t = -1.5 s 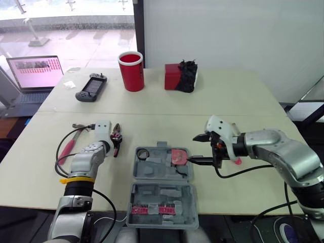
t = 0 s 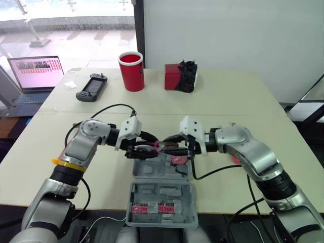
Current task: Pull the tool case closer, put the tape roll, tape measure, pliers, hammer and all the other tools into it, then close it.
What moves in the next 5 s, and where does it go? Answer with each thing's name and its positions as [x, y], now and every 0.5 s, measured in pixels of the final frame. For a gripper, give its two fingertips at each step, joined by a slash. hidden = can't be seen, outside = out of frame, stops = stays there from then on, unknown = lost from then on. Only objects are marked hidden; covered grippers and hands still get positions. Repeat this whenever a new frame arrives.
pink and black pliers: [153, 147] [155, 154] [157, 161] [156, 165] [154, 166] [151, 168] stops
left gripper: [158, 140]/[158, 154] [138, 143]/[139, 161] [119, 146]/[121, 167] [114, 149]/[116, 171] [119, 150]/[121, 174] [124, 152]/[126, 176] [126, 150]/[129, 173] [126, 149]/[130, 171] [122, 158]/[126, 172] [125, 175]/[125, 177] [133, 179]/[133, 180]
right gripper: [163, 141]/[161, 151] [165, 147]/[164, 157] [166, 153]/[166, 163] [165, 155]/[164, 167] [161, 155]/[159, 170] [157, 154]/[154, 173] [152, 163]/[151, 169] [155, 165]/[155, 167] [176, 155]/[176, 157] [190, 176]/[189, 177] [185, 180]/[185, 182]

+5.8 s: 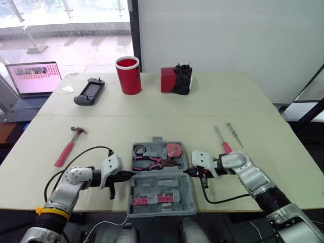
pink and black pliers: [153, 163] [154, 159] [153, 155] [155, 152] [156, 151] [158, 151] [160, 151] stops
grey tool case: [161, 179] [160, 175] [159, 170] [160, 166] [162, 165] [164, 165] stops
left gripper: [135, 173]/[135, 175] [135, 168]/[135, 169] [134, 164]/[135, 165] [136, 160]/[136, 161] [137, 159]/[137, 160] [139, 159]/[139, 160] [141, 159]/[141, 160] [139, 157]/[139, 159] [115, 152]/[118, 157] [73, 161]/[86, 168] [56, 162]/[74, 172]
right gripper: [183, 171]/[183, 172] [183, 168]/[183, 170] [181, 164]/[181, 165] [182, 160]/[182, 162] [183, 158]/[183, 160] [185, 159]/[185, 160] [187, 159]/[187, 161] [188, 160]/[188, 161] [207, 158]/[205, 163] [247, 159]/[239, 167] [266, 157]/[254, 167]

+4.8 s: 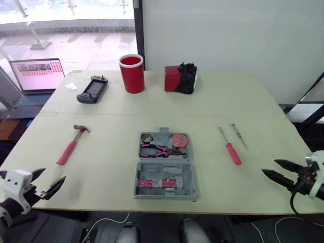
thin clear tester screwdriver: [239, 136] [241, 136] [242, 136] [239, 136] [239, 136] [237, 134] [234, 134] [234, 129] [221, 142] [213, 163] [214, 170]
left gripper: [46, 168]/[66, 176] [72, 152]/[87, 166] [103, 136]/[112, 155] [140, 125]/[142, 148] [136, 127]/[142, 149] [120, 129]/[130, 151] [115, 130]/[126, 151] [117, 131]/[127, 152] [129, 134]/[137, 156] [137, 137]/[142, 158] [136, 138]/[141, 159]
right gripper: [274, 160]/[262, 170] [253, 152]/[242, 164] [239, 148]/[227, 161] [251, 154]/[233, 162] [249, 131]/[233, 134] [243, 133]/[229, 134] [238, 134]/[229, 135] [236, 129]/[232, 131] [224, 142]/[220, 144] [216, 162]/[212, 165] [222, 162]/[213, 172]

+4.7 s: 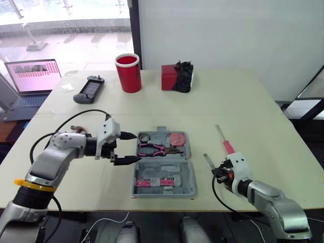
thin clear tester screwdriver: [214, 170] [214, 170] [215, 171] [216, 171] [215, 165] [190, 153] [166, 163] [158, 167] [156, 166] stops
left gripper: [137, 137]/[142, 158] [135, 139]/[140, 159] [133, 139]/[139, 160] [132, 140]/[139, 161] [130, 141]/[137, 162] [110, 159]/[121, 179] [99, 171]/[113, 190] [94, 174]/[110, 192] stops
right gripper: [217, 169]/[212, 172] [225, 158]/[213, 172] [221, 164]/[206, 172] [218, 168]/[206, 171] [217, 163]/[211, 165] [190, 151]/[188, 155] [166, 162]/[166, 166] [159, 167]/[158, 172] [156, 166]/[155, 172] stops

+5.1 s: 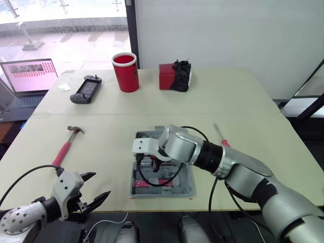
left gripper: [96, 173]/[111, 191] [97, 172]/[112, 190] [98, 171]/[112, 189] [98, 172]/[112, 190] [97, 170]/[111, 188] [101, 165]/[113, 184] [100, 165]/[112, 183] [99, 157]/[111, 175] [62, 158]/[82, 169] [34, 176]/[58, 180] [37, 180]/[62, 181]
right gripper: [156, 164]/[155, 171] [156, 164]/[155, 171] [157, 164]/[156, 171] [163, 159]/[162, 163] [158, 152]/[158, 154] [150, 159]/[150, 161] [154, 164]/[154, 166] [162, 144]/[163, 147] [229, 145]/[215, 158] [259, 151]/[242, 158] [186, 130]/[183, 151]

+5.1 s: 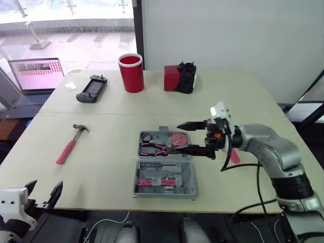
pink-handled hammer: [72, 143] [72, 143] [71, 144] [68, 145] [69, 144] [71, 144] [73, 144] [76, 143] [80, 149] [88, 160] [86, 163]
left gripper: [37, 180]/[62, 181] [24, 173]/[53, 171] [32, 149]/[58, 149] [55, 137]/[75, 138] [64, 139]/[82, 140] [65, 139]/[82, 140] [64, 138]/[81, 138] [67, 140]/[81, 140] [77, 147]/[84, 147] [86, 153]/[96, 153] [87, 143]/[103, 143]
right gripper: [177, 127]/[175, 150] [166, 125]/[167, 149] [171, 124]/[167, 144] [178, 124]/[170, 142] [187, 122]/[177, 139] [187, 121]/[177, 139] [183, 122]/[173, 139] [179, 123]/[170, 140] [178, 122]/[168, 139] [175, 124]/[166, 141] [173, 124]/[164, 142]

